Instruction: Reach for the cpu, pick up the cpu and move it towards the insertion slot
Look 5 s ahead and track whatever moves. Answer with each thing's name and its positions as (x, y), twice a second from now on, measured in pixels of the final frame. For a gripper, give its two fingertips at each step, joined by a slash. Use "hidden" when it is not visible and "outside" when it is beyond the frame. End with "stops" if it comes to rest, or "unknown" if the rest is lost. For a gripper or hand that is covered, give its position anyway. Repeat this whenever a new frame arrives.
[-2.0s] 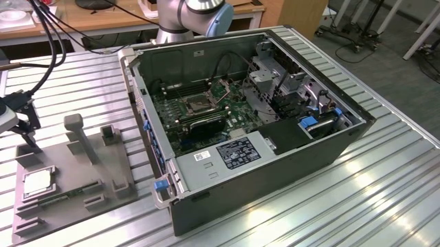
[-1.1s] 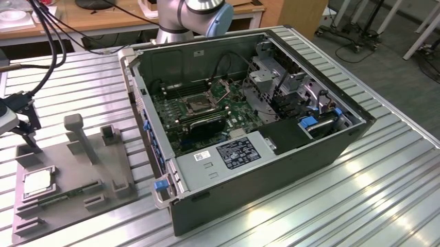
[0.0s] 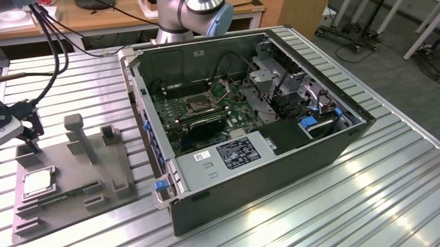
gripper: (37, 151)/outside (39, 154)/(0, 167) (39, 154)/(1, 167) (39, 154)/(1, 167) (39, 154)/(1, 167) (40, 155)/(2, 168) (41, 156)/(3, 169) (43, 160)/(5, 173) (44, 161)/(6, 175) (45, 164)/(7, 177) (46, 167)/(9, 179)

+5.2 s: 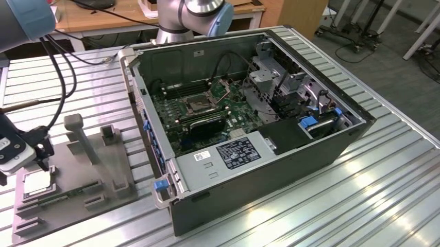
gripper: (46, 168)/(9, 180) (47, 169)/(10, 182) (47, 170)/(10, 182) (47, 170)/(10, 183) (49, 170)/(12, 183) (51, 172)/(15, 184) (53, 173)/(17, 185) (55, 173)/(20, 185) (56, 174)/(21, 187) stops

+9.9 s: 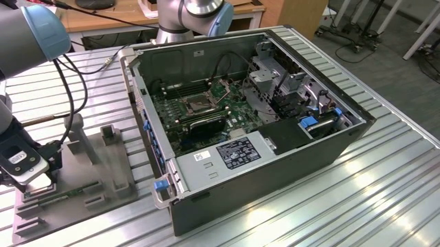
silver square CPU: (38, 182) (38, 181) (37, 181) (36, 180) (35, 179) (34, 178) (33, 176) (31, 174) stops
gripper: (55, 179)/(29, 187) (55, 179)/(29, 187) (54, 178)/(29, 187) (54, 178)/(28, 186) (53, 177)/(27, 185) (52, 176)/(26, 184) (50, 174)/(24, 183) (49, 173)/(22, 181) stops

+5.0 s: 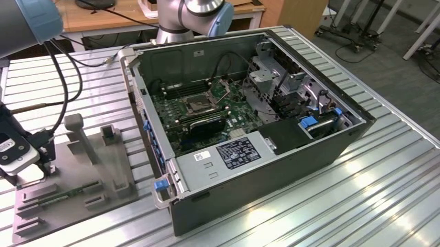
silver square CPU: (30, 173) (28, 171) (27, 171) (27, 171) (26, 170) (25, 169) (24, 168) (23, 167) stops
gripper: (48, 172)/(21, 180) (47, 170)/(19, 179) (46, 170)/(19, 178) (46, 170)/(19, 178) (46, 169)/(18, 178) (44, 168)/(17, 176) (43, 167)/(15, 175) (42, 166)/(14, 174) stops

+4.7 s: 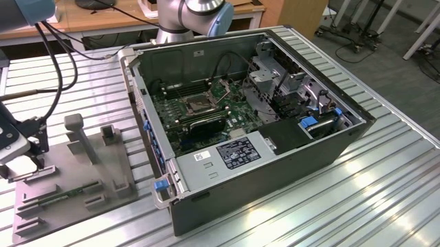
silver square CPU: (21, 166) (20, 165) (19, 164) (19, 163) (18, 163) (17, 162) (16, 162) (15, 161) stops
gripper: (41, 165)/(13, 173) (41, 164)/(12, 173) (40, 163)/(11, 172) (40, 163)/(10, 171) (39, 162)/(9, 170) (38, 161)/(9, 170) (38, 161)/(8, 169) (37, 160)/(7, 168) stops

